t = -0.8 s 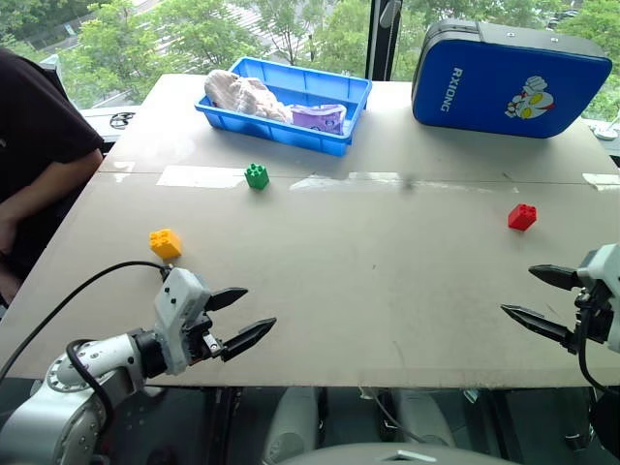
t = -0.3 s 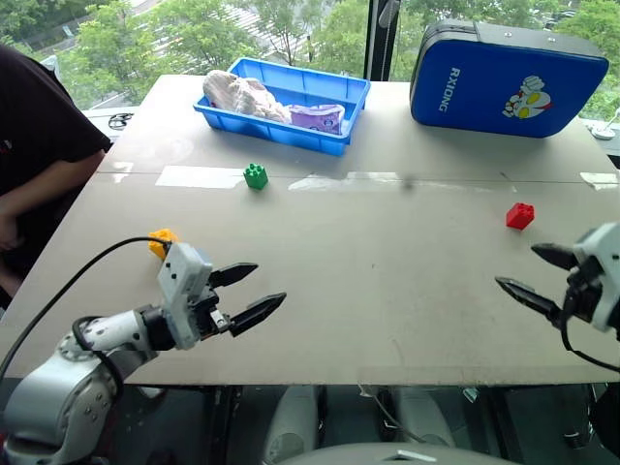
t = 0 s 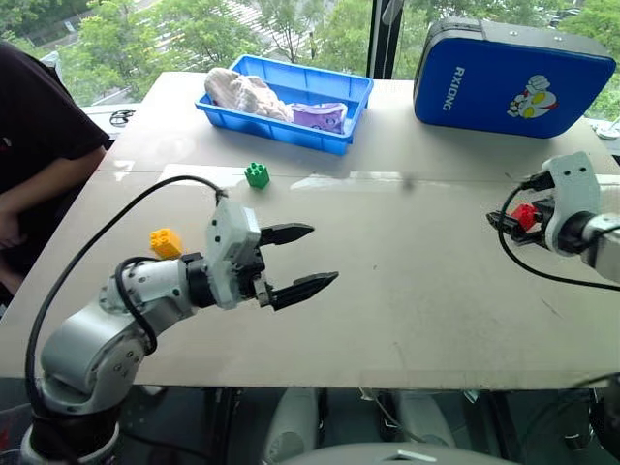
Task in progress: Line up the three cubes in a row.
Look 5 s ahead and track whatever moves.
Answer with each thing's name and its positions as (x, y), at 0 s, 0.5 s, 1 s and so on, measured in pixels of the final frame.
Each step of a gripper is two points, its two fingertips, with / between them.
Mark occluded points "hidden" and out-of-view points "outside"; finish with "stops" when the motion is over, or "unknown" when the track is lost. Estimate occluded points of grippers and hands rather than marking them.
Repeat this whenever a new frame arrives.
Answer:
red toy block: (524, 217) (521, 216) (465, 224) (408, 231) (383, 241) (380, 245) (385, 245) stops
green toy block: (257, 175) (254, 175) (252, 176) (250, 177) (248, 177) (247, 177) (255, 176) (272, 190) (292, 209) (311, 228) (327, 240)
left gripper: (315, 229)/(339, 273) (354, 217)/(376, 267) (334, 233)/(357, 281) (315, 248)/(339, 295) (301, 261)/(327, 308) (299, 262)/(325, 309) (247, 216)/(283, 235) (256, 207)/(285, 221) (284, 211)/(301, 227) (311, 215)/(316, 232) (331, 227)/(332, 246)
right gripper: (519, 207)/(486, 216) (519, 206)/(504, 205) (462, 212)/(452, 221) (405, 217)/(400, 237) (379, 225)/(380, 250) (375, 228)/(378, 259) (376, 216)/(375, 256) (400, 217)/(391, 261) (429, 221)/(410, 268) (458, 226)/(430, 275) (470, 258)/(447, 309)

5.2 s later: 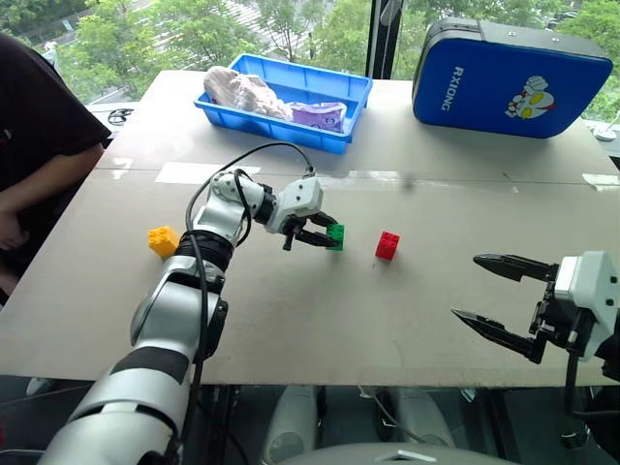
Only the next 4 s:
yellow toy block: (164, 242) (165, 241) hidden (169, 241) (165, 241) (173, 235) (236, 236) (277, 238) (280, 239)
left gripper: (339, 225)/(339, 243) (340, 226)/(340, 244) (305, 205)/(310, 238) (154, 191)/(198, 201) (147, 237)/(181, 231) (162, 232)/(188, 230) (233, 228)/(246, 240) (281, 226)/(285, 247) (284, 225)/(288, 249)
right gripper: (473, 259)/(450, 310) (473, 263)/(451, 314) (466, 259)/(447, 312) (439, 254)/(426, 308) (433, 245)/(423, 300) (434, 245)/(425, 300) (438, 249)/(423, 305) (442, 252)/(423, 309) (446, 253)/(426, 309)

